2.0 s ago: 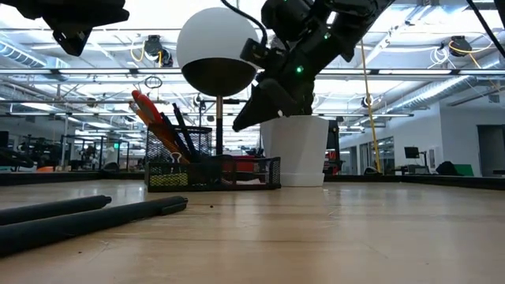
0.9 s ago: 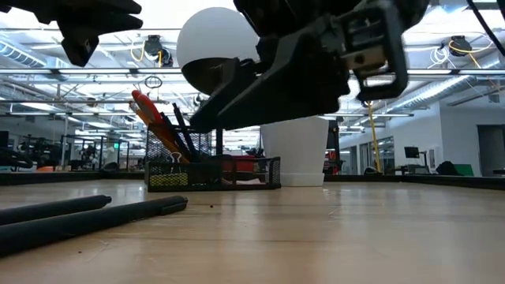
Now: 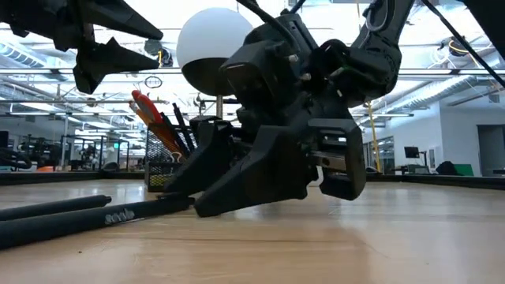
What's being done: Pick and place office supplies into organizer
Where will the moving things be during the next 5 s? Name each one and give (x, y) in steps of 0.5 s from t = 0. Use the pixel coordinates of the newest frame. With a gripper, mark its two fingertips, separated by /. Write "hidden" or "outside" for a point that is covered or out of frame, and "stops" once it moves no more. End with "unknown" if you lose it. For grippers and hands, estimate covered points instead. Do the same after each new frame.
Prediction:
black pen with logo: (85, 220) (80, 219) (73, 216) (96, 209) (139, 188) (158, 136) (160, 97) (160, 90) (160, 89) (181, 85) (197, 62)
robot's left gripper: (159, 63)/(161, 36) (160, 67)/(163, 44) (161, 67)/(165, 43) (161, 65)/(164, 41) (157, 64)/(157, 36) (145, 92)/(147, 58) (168, 79)/(168, 33) (157, 129)/(164, 88) (159, 121)/(163, 93) (175, 106)/(177, 97) (193, 84)/(194, 78)
robot's right gripper: (202, 206)/(174, 193) (184, 206)/(166, 198) (184, 239)/(179, 236) (184, 211)/(181, 210) (229, 182)/(226, 180) (237, 119)/(234, 117) (239, 99)/(236, 96) (244, 92)/(241, 90) (242, 90)/(239, 87) (245, 94)/(238, 86) outside

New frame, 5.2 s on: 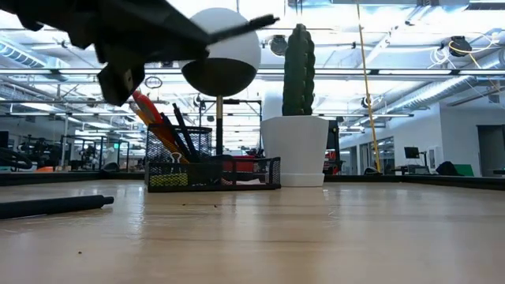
black pen with logo: (201, 42) (211, 5) (241, 0) (241, 0) (241, 1) (243, 2) (256, 4) (241, 46) (216, 80) (197, 112) (205, 140)
robot's left gripper: (205, 54)/(205, 48) (222, 14)/(223, 7) (236, 12)/(236, 6) (235, 11)/(236, 4) (239, 15)/(239, 9) (240, 16)/(241, 8) (227, 38)/outside outside outside outside outside
robot's right gripper: outside outside outside outside outside outside outside (266, 3)/(265, 7) (234, 33)/(235, 35) (196, 83)/(198, 84) (188, 82)/(194, 85)

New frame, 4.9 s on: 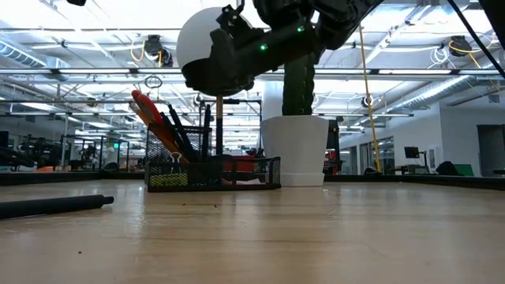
black pen: (38, 207) (38, 207) (38, 207) (38, 207) (41, 208) (46, 208) (51, 208) (43, 205) (36, 202) (38, 202) (49, 202)
robot's left gripper: outside outside (145, 11)/outside (114, 59)/(109, 1) (67, 116)/(65, 74) outside outside (0, 104)/outside outside outside outside
robot's right gripper: (189, 83)/(195, 85) (179, 46)/(183, 51) (213, 13)/(208, 24) (307, 31)/(297, 40) outside/(326, 8) outside/(326, 8) outside/(326, 5) outside/(327, 7) outside/(328, 9) (339, 2)/(329, 12) (334, 24)/(325, 31)

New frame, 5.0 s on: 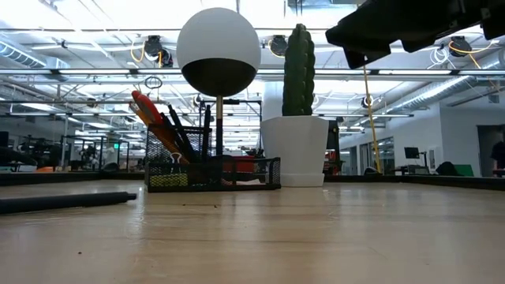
black pen: (49, 202) (82, 183) (116, 165) (175, 112) (246, 71) (276, 49) (291, 47) (287, 58) (280, 68) (263, 68) (238, 61)
robot's left gripper: outside (32, 196)/(35, 195) (105, 171)/(108, 170) (166, 91)/(169, 88) (238, 65)/(242, 63) (262, 46)/(266, 43) (277, 53)/(282, 50) (282, 45)/(287, 42) (226, 45)/(255, 19) (142, 75)/(158, 66) (118, 87)/(126, 85)
robot's right gripper: (334, 24)/(325, 31) (334, 25)/(325, 32) (338, 36)/(330, 43) (347, 35)/(337, 51) (347, 8)/(324, 61) (334, 7)/(314, 59) (327, 10)/(312, 50) (321, 26)/(318, 33) (315, 43)/(313, 49) (276, 40)/(275, 44) (238, 33)/(239, 35)

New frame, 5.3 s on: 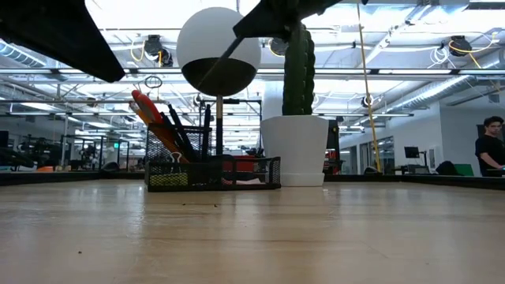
black pen: (223, 58) (206, 87) (193, 118) (196, 145) stops
robot's left gripper: (117, 78)/(122, 76) (120, 75)/(125, 73) (119, 74)/(124, 72) (135, 51)/(141, 47) (144, 6)/outside outside (307, 25)/(312, 14) (245, 49)/(244, 41) (176, 43)/(173, 35) (149, 60)/(145, 53) (145, 59)/(140, 52)
robot's right gripper: (235, 29)/(236, 31) (222, 60)/(222, 61) (197, 86)/(198, 87) (194, 74)/(198, 79) (250, 11)/(247, 25) outside outside (397, 7)/(384, 21) (405, 9)/(393, 22) (420, 20)/(405, 32) (432, 25)/(417, 37)

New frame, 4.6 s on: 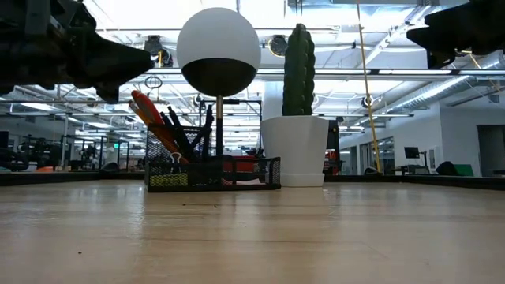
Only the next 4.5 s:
robot's left gripper: (152, 61)/(148, 55) (140, 60)/(136, 54) (118, 62)/(112, 55) (116, 71)/(110, 65) stops
robot's right gripper: (424, 13)/(409, 27) (429, 28)/(415, 39) (424, 53)/(409, 63) (417, 71)/(401, 81) (409, 91)/(396, 99) stops

